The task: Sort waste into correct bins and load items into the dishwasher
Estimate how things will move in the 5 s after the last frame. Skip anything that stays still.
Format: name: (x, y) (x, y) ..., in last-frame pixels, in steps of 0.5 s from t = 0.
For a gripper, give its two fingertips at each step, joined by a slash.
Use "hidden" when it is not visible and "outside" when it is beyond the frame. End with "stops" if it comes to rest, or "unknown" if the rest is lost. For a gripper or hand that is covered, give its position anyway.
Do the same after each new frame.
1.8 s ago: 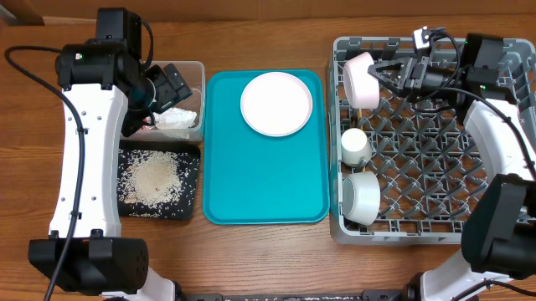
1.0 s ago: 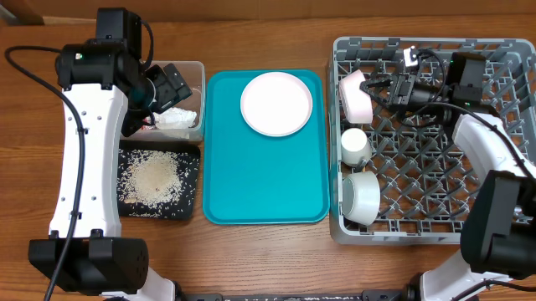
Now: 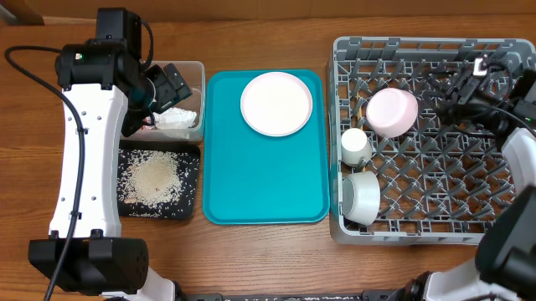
pink plate: (276, 104) (276, 104) (277, 106) (280, 111) (285, 125) (278, 155) (273, 158) (274, 159) (275, 159) (267, 164) (264, 166)
robot's right gripper: (419, 74)/(422, 91) (315, 93)/(351, 87) (263, 128)/(298, 114) (258, 146)/(289, 133) (248, 177)/(275, 160) (231, 212)/(255, 187) (232, 188)/(246, 174) (252, 161)/(252, 161) (252, 174)/(253, 174) (237, 182)/(239, 182) (228, 188)/(240, 185)

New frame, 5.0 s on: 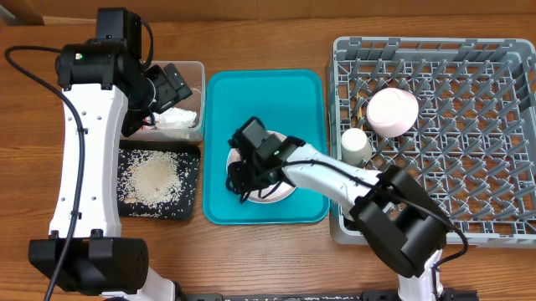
pink plate: (264, 166) (265, 166) (263, 167) (260, 167) (316, 155) (413, 138) (449, 142) (445, 148) (467, 158) (474, 161) (474, 161)
robot's right gripper: (228, 188)/(240, 185) (268, 150)/(283, 147) (291, 152)/(307, 149) (293, 161)/(293, 161) (363, 76)/(363, 76) (508, 113)/(508, 113) (497, 150)/(497, 150) (483, 141)/(488, 142) (445, 122)/(476, 125) (456, 126)/(482, 141) (512, 166)/(521, 181)

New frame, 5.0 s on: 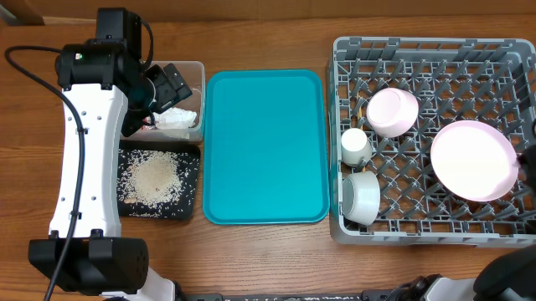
pink plate: (474, 161) (474, 161) (475, 157) (455, 123) (452, 124) (450, 144) (439, 149) stops
robot's right gripper: (512, 166)/(521, 181) (500, 185)/(508, 197) (495, 193)/(495, 193) (521, 141)/(521, 142) (501, 112)/(501, 112) (497, 138)/(498, 138) (463, 136)/(500, 135) (430, 89)/(472, 94) (364, 87)/(379, 89) (334, 102)/(347, 103) (331, 111)/(343, 110)

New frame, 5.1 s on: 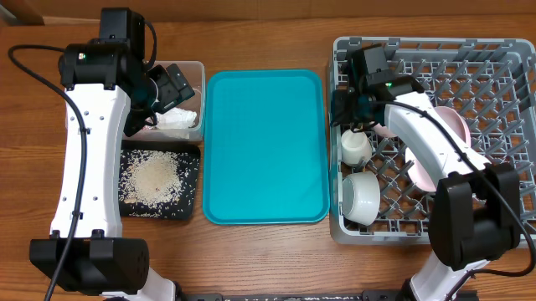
robot's right gripper: (331, 114)/(343, 113) (326, 119)/(336, 118) (328, 121)/(335, 120) (329, 121)/(336, 120) (331, 124)/(335, 123) (322, 121)/(337, 118) (319, 70)/(364, 61) (319, 69)/(364, 60) (336, 56)/(389, 46) (489, 169)/outside (446, 182)/(512, 172)

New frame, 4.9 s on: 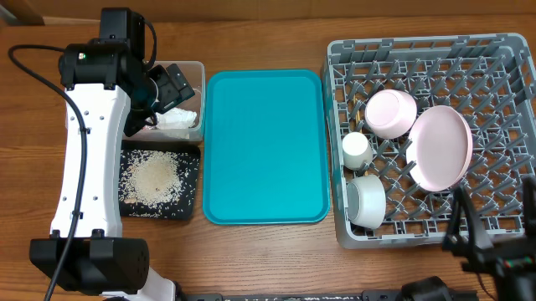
robot's left gripper: (147, 122)/(186, 96) (147, 122)/(186, 96) (147, 122)/(186, 95) (147, 122)/(186, 95) (147, 122)/(186, 95) (147, 122)/(186, 95) (137, 123)/(183, 95) (117, 195)/(165, 169) (148, 184)/(179, 165) (157, 166)/(189, 165) (163, 177)/(203, 178)
robot's right gripper: (452, 189)/(520, 177) (408, 165)/(463, 154) (388, 168)/(433, 162) (386, 171)/(430, 169) stops

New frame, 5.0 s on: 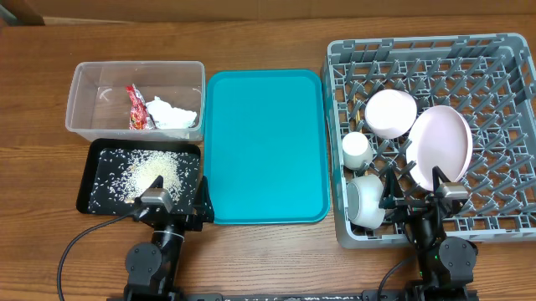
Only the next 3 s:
robot's left gripper: (163, 177)/(203, 178) (155, 176)/(199, 178) (144, 177)/(189, 176) stops

